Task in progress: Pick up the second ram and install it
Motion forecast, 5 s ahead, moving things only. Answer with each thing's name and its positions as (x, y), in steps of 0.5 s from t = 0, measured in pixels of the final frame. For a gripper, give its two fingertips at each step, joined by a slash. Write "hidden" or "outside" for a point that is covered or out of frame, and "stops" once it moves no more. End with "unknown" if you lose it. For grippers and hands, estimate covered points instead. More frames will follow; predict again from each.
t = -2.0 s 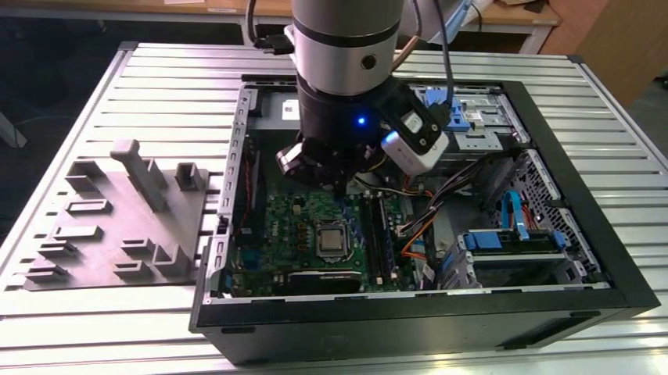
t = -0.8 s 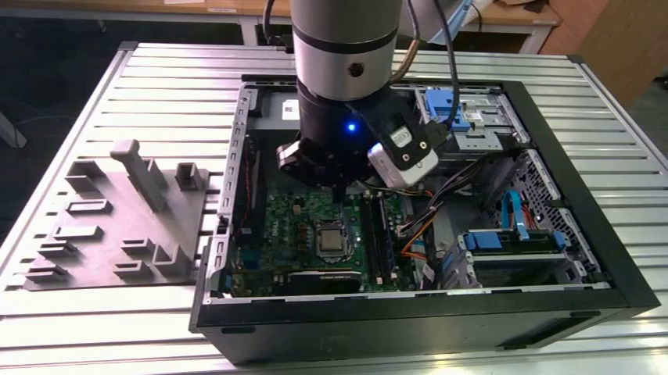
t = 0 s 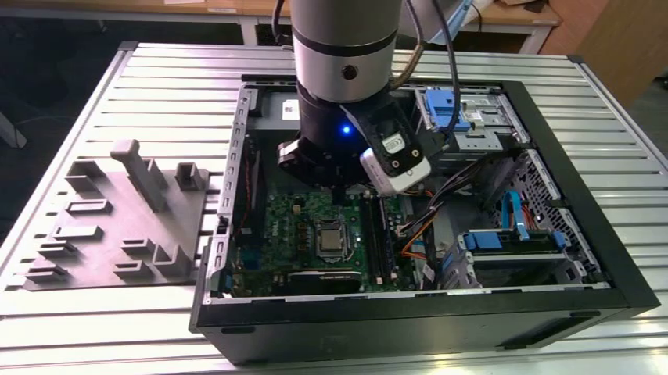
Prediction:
blue RAM stick: (339, 201) (341, 202) (348, 202) (353, 204) (355, 206) (357, 208) (359, 210) (364, 212) (369, 214) (374, 216) (379, 218)
gripper: (342, 206)/(340, 206) (344, 206)/(342, 206) (351, 206)/(349, 206) (355, 207)/(354, 207) (356, 209)/(355, 210) (358, 211)/(356, 211) (359, 213)/(358, 213) (363, 214)/(362, 215) (370, 216)/(368, 216) (376, 217)/(374, 217) (380, 218)/(378, 218)

